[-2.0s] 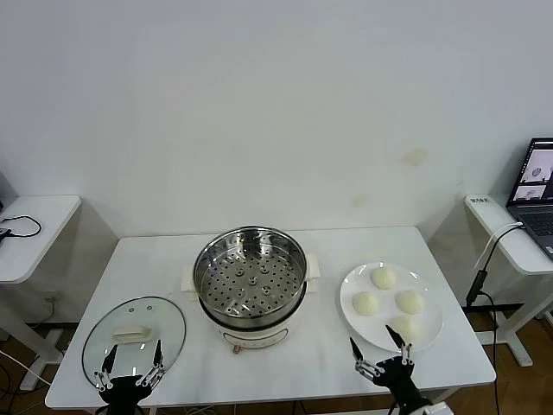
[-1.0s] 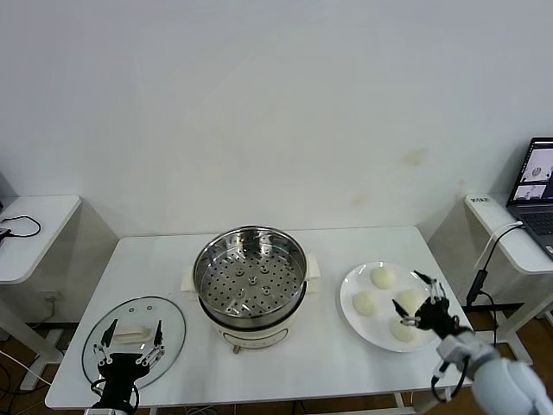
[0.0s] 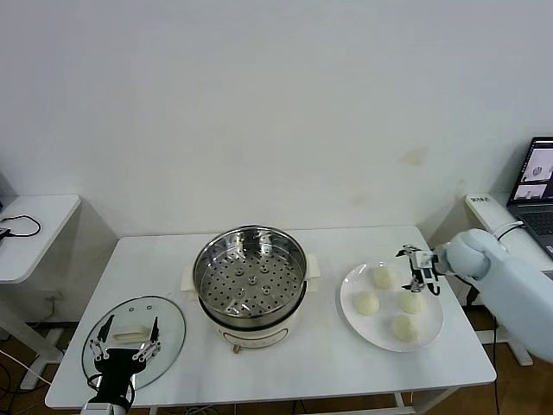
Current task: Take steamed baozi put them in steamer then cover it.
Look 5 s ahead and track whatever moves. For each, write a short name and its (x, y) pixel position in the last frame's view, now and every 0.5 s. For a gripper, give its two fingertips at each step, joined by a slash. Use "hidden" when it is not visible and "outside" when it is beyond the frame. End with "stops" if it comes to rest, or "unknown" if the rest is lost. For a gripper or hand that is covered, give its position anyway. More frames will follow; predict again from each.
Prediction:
white baozi: (383, 278) (383, 278) (383, 278) (383, 276) (361, 258) (334, 235) (308, 213) (260, 237) (250, 250) stops
robot's left gripper: (111, 317)/(155, 319) (110, 317)/(153, 320) (111, 318)/(154, 321) (112, 317)/(155, 320) (112, 316)/(156, 319) (112, 313)/(156, 316) (108, 311)/(151, 314) (103, 310)/(146, 313) (103, 310)/(147, 312) (103, 309)/(147, 311) (99, 305)/(143, 307)
robot's right gripper: (398, 259)/(402, 287) (392, 265)/(397, 292) (389, 269)/(395, 293) (388, 268)/(392, 287) (386, 258)/(389, 276) (363, 226)/(367, 245) (301, 202)/(309, 223) (254, 230)/(269, 246) (247, 242)/(265, 252) (241, 242)/(267, 254) (257, 217)/(283, 238)

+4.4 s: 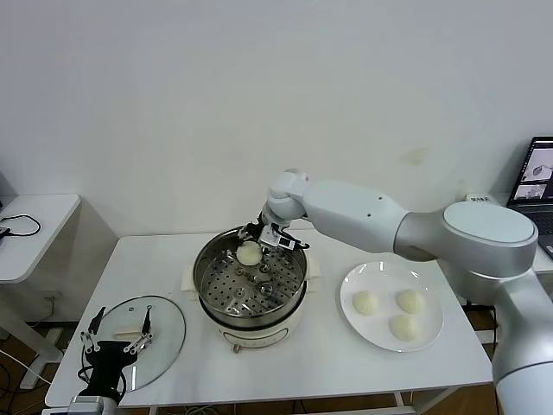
white baozi: (365, 303) (365, 303) (365, 303) (365, 303) (365, 303) (364, 296) (362, 278) (360, 261) (324, 240) (261, 248) (228, 265)
robot's left gripper: (103, 309)/(147, 311) (100, 307)/(145, 309) (97, 303)/(142, 304) (97, 305)/(141, 308) (95, 307)/(139, 310) (93, 307)/(137, 310) (93, 308)/(137, 311) (94, 304)/(138, 308) (93, 301)/(137, 304) (84, 298)/(130, 301) (82, 296)/(129, 299)
robot's right gripper: (242, 244)/(265, 254) (249, 223)/(275, 242) (319, 223)/(338, 252) (364, 264)/(378, 295) (371, 285)/(381, 315) (365, 292)/(373, 319) (366, 293)/(371, 312) (367, 262)/(372, 282) (322, 226)/(326, 248) (256, 237)/(259, 258) (227, 256)/(228, 277)

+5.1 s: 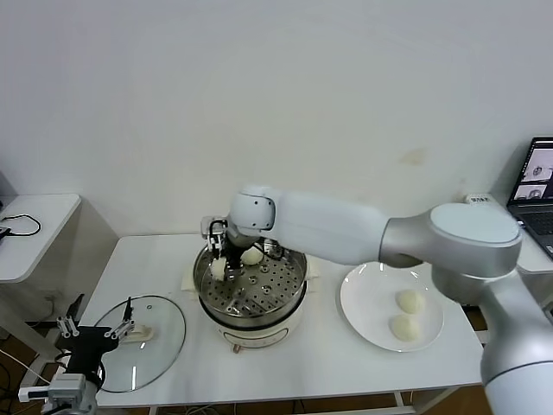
white baozi: (404, 328) (404, 328) (404, 328) (404, 328) (404, 328) (404, 328) (406, 326) (380, 297) (348, 261) (315, 226) (268, 261)
robot's left gripper: (81, 296)/(128, 299) (81, 297)/(128, 299) (83, 295)/(129, 298) (92, 299)/(138, 303) (91, 305)/(136, 309) (91, 306)/(136, 309) (90, 306)/(135, 310) (89, 305)/(134, 309) (89, 302)/(134, 306) (83, 302)/(129, 306) (77, 300)/(124, 303)
robot's right gripper: (224, 259)/(226, 279) (226, 255)/(229, 285) (267, 234)/(277, 264) (348, 253)/(362, 285) (388, 288)/(402, 320) (405, 310)/(418, 342) (405, 317)/(414, 342) (403, 306)/(410, 326) (382, 248)/(388, 270) (315, 216)/(323, 238) (255, 252)/(269, 272)

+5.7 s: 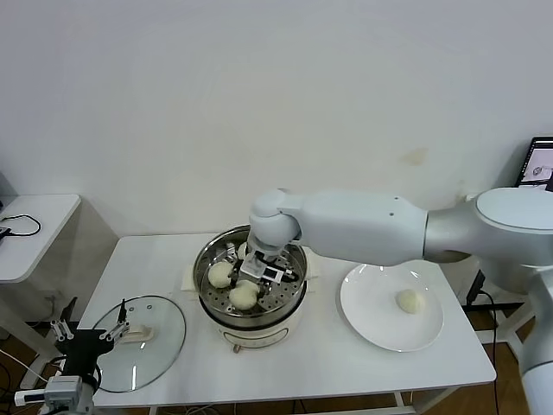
white baozi: (410, 301) (410, 301) (410, 301) (410, 301) (410, 301) (410, 301) (410, 300) (411, 296) (400, 278) (364, 240) (334, 243)
robot's left gripper: (74, 299)/(122, 300) (75, 298)/(123, 300) (78, 295)/(125, 297) (84, 291)/(131, 295) (90, 294)/(136, 298) (86, 296)/(132, 300) (84, 298)/(131, 301) (84, 299)/(131, 302) (85, 297)/(131, 301) stops
robot's right gripper: (236, 288)/(258, 299) (232, 286)/(264, 300) (251, 252)/(281, 272) (331, 241)/(349, 271) (390, 263)/(402, 294) (413, 285)/(422, 315) (410, 287)/(417, 315) (408, 291)/(412, 312) (410, 280)/(414, 299) (373, 234)/(378, 254) (303, 223)/(307, 245)

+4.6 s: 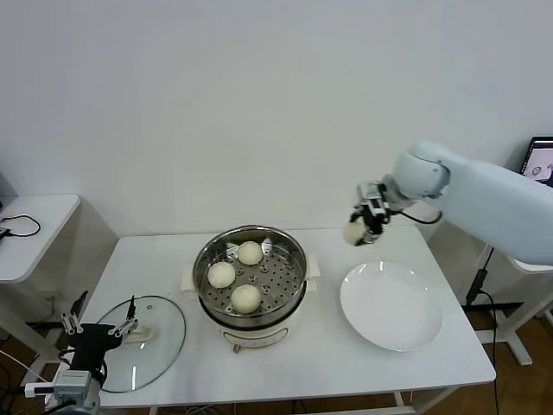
white baozi: (357, 233) (329, 246) (300, 259) (272, 271) stops
robot's left gripper: (85, 293)/(131, 297) (84, 293)/(130, 297) (83, 292)/(129, 295) (83, 293)/(129, 296) (84, 293)/(130, 296) (84, 291)/(130, 294) (84, 293)/(131, 296) (79, 295)/(124, 301) (82, 309)/(108, 328) (112, 323)/(121, 345) (123, 323)/(127, 345)
robot's right gripper: (359, 226)/(364, 248) (292, 226)/(296, 248) (269, 250)/(271, 272) (270, 261)/(272, 282) (275, 260)/(277, 285) (276, 243)/(277, 275) (269, 210)/(255, 242) (329, 196)/(299, 216) (419, 247)/(385, 251) (453, 275)/(416, 276) (463, 287)/(426, 287)

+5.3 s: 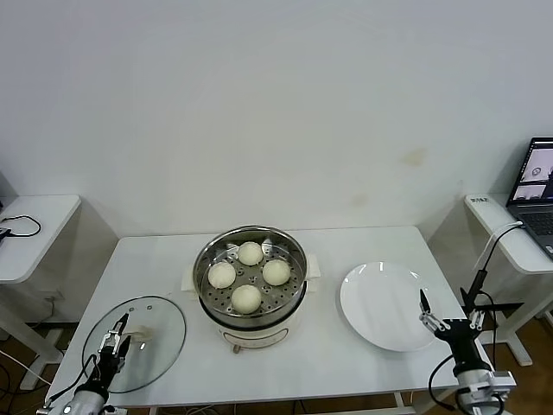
glass lid with cream handle: (134, 344) (134, 344) (134, 342) (130, 339) (119, 333) (141, 309) (171, 282) (201, 255) (228, 264) (246, 270) (249, 271)
robot's left gripper: (126, 317)/(129, 339) (127, 309)/(130, 331) (126, 299)/(131, 320) (129, 302)/(133, 314) (122, 306)/(123, 308) (88, 281)/(89, 283) (115, 242)/(117, 245) (184, 224)/(186, 226) (223, 226)/(223, 228) (243, 230)/(243, 232) (246, 234)/(246, 236)
robot's right gripper: (465, 291)/(427, 290) (463, 295)/(425, 295) (459, 298)/(422, 298) (457, 299)/(420, 299) (451, 297)/(414, 298) (441, 295)/(405, 297) (434, 298)/(397, 302) (421, 305)/(386, 311) (408, 311)/(374, 318) stops

